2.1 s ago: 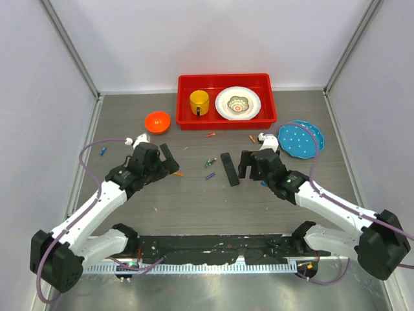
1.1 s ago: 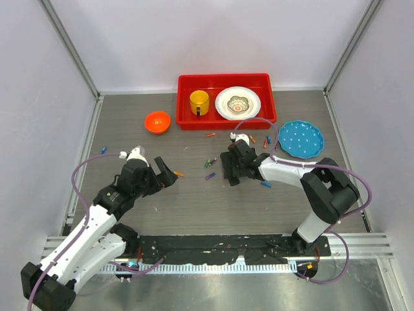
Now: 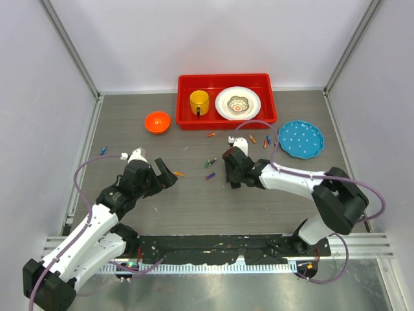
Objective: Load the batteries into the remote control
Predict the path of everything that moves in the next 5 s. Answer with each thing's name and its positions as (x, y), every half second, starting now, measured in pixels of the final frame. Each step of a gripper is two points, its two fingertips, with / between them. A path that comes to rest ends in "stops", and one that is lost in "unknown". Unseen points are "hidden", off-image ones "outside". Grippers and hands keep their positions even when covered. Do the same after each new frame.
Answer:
black remote control: (232, 172) (226, 183) (223, 190) (223, 190) (223, 190) (223, 190) (223, 190) (223, 190) (222, 190) (221, 190) (213, 180)
robot's left gripper: (158, 186)/(176, 177) (153, 182)/(169, 172) (152, 182)/(168, 172) (152, 183)/(169, 173) (178, 177)/(200, 173) (210, 179)/(232, 178) (213, 183)/(234, 184) (216, 183)/(232, 184) (217, 183)/(229, 184) (218, 183)/(227, 183) (215, 162)/(224, 162)
robot's right gripper: (229, 175)/(238, 174) (222, 184)/(232, 186) (220, 193)/(229, 195) (213, 191)/(232, 195) (242, 163)/(264, 169) (255, 175)/(278, 178) (255, 179)/(277, 181) (254, 179)/(276, 181) (254, 179)/(276, 181) (254, 179)/(276, 181) (251, 174)/(271, 176)

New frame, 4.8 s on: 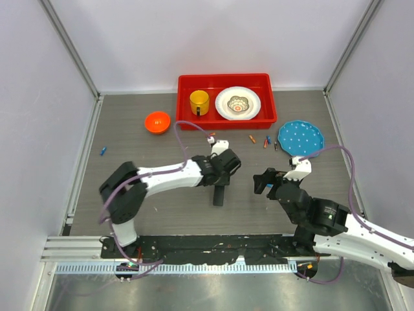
black remote control: (220, 187) (200, 169) (194, 168) (199, 164) (202, 162) (202, 161) (211, 160) (215, 168) stops
robot's left gripper: (216, 178)/(225, 179) (195, 156)/(201, 156) (190, 157)/(193, 159) (197, 152)/(199, 154) (202, 150)/(202, 152) (201, 150)/(201, 151) (189, 150)/(195, 153) (200, 161)/(214, 161) (207, 164)/(220, 163) (213, 163)/(220, 163) (217, 162)/(218, 162)
robot's right gripper: (254, 176)/(276, 179) (227, 177)/(244, 173) (205, 178)/(215, 173) (201, 180)/(207, 173) (200, 180)/(204, 173) (200, 178)/(201, 175) (209, 180)/(214, 175) (218, 184)/(227, 177) (216, 185)/(225, 179) stops

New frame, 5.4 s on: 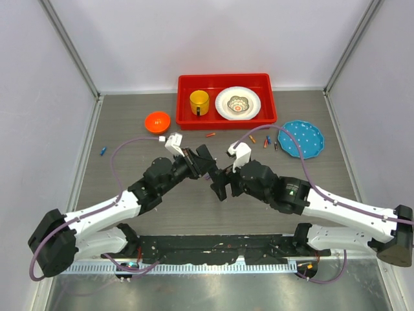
black remote control: (211, 165) (203, 164) (196, 163) (196, 163) (197, 164) (197, 164) (196, 164) (197, 164) (202, 167) (209, 170) (212, 171)
black battery cover: (217, 178) (211, 176) (206, 174) (206, 174) (207, 175) (207, 175) (207, 175) (207, 176) (212, 179) (217, 182) (219, 183)
robot's left gripper: (212, 160)/(214, 160) (198, 159)/(200, 159) (199, 157)/(200, 157) (199, 157)/(200, 157) (199, 158)/(200, 158) (199, 159)/(200, 159) (198, 158)/(200, 158) (199, 158)/(200, 158) (200, 161)/(201, 161) (214, 166)/(214, 165) (215, 166)/(216, 165)
robot's right gripper: (212, 185)/(231, 174) (219, 171)/(234, 174) (206, 172)/(218, 176) (204, 171)/(214, 174) (204, 170)/(212, 173) (204, 171)/(211, 173) (205, 170)/(211, 173) (205, 169)/(215, 173) (212, 161)/(230, 159) (216, 181)/(236, 171) (214, 187)/(232, 177)

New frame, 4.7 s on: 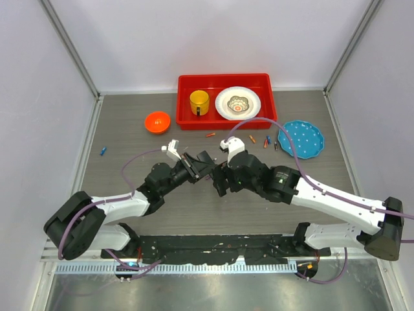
black remote control: (212, 171) (212, 171) (212, 171) (211, 170) (208, 169) (198, 173) (190, 183) (187, 184) (190, 186) (196, 190) (197, 191)
black battery cover: (219, 183) (219, 183) (220, 184) (221, 184) (227, 184) (241, 174) (239, 167) stops
robot's left gripper: (215, 166)/(216, 165) (215, 166)/(216, 165) (215, 166)/(216, 165) (215, 165)/(216, 165) (212, 164)/(213, 163) (199, 166)/(200, 165) (193, 177)/(193, 177) (189, 178)/(189, 178) (192, 180)/(192, 180) (201, 186)/(201, 186) (201, 185)/(201, 186)
robot's right gripper: (215, 184)/(234, 173) (215, 187)/(231, 177) (217, 187)/(228, 180) (219, 187)/(228, 181) (224, 186)/(234, 180) (243, 177)/(253, 174) (238, 170)/(247, 169) (231, 168)/(248, 167) (246, 166)/(265, 167) (258, 183)/(277, 187) (257, 183)/(277, 188)

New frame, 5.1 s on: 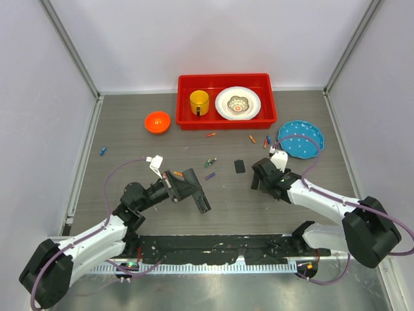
robot's right gripper: (257, 183)/(277, 187) (257, 182)/(276, 185) (255, 181)/(273, 183) (256, 181)/(272, 185) (256, 181)/(271, 185) (257, 181)/(268, 184) (254, 178)/(264, 183) (261, 173)/(267, 182) (262, 176)/(268, 185) (236, 173)/(247, 170) (240, 187)/(245, 178)

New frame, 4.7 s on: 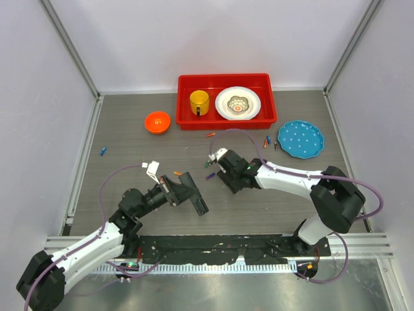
robot's right gripper: (234, 186)/(242, 178) (240, 185)/(246, 177) (235, 188)/(242, 180) (232, 189)/(243, 178) (241, 154)/(260, 159) (240, 173)/(254, 176) (245, 188)/(245, 188) (239, 183)/(239, 183) (245, 178)/(245, 178) (235, 183)/(253, 182) (233, 185)/(250, 180)

